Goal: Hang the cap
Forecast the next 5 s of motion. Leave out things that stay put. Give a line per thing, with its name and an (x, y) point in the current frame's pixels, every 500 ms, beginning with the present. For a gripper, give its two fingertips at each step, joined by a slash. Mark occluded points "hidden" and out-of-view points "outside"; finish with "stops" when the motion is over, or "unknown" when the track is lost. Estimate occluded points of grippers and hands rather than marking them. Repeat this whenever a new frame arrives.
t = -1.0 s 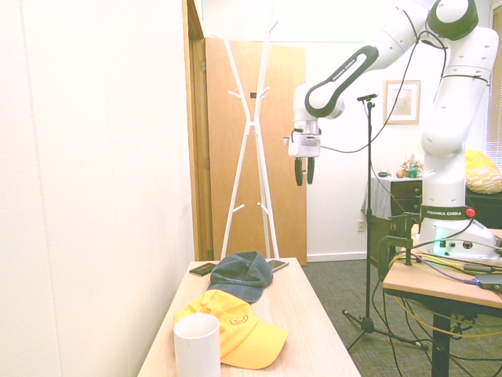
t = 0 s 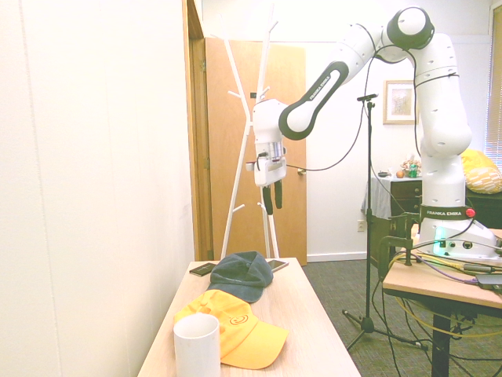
robot gripper: (271, 214)/(279, 208) (256, 244)/(264, 235) (252, 256)/(258, 249) (250, 265)/(255, 259) (252, 264)/(255, 261) (251, 262)/(254, 260) (250, 259)/(253, 256) (250, 257)/(255, 251) (252, 258)/(260, 248) (252, 261)/(260, 250) (253, 261)/(259, 253)

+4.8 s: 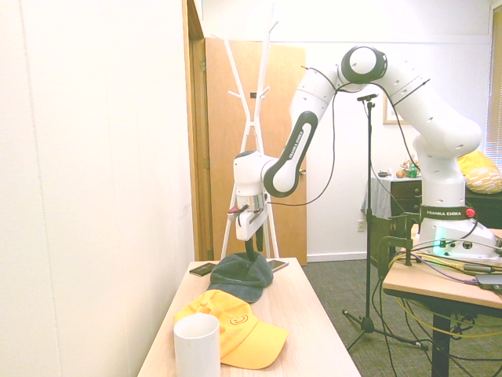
dark baseball cap: (241, 276) (241, 276) (242, 276) (248, 237) (253, 198) (258, 143) (275, 96) (278, 92) (276, 102) (274, 113) (268, 120)
robot gripper: (253, 262)/(260, 251) (255, 260)/(258, 254) (256, 258)/(258, 256) (255, 217)/(257, 215) (254, 177)/(256, 174) (259, 122)/(261, 121) (277, 78)/(278, 78) (279, 73)/(280, 73) (277, 81)/(279, 81) (275, 91)/(277, 89) (273, 97)/(278, 91)

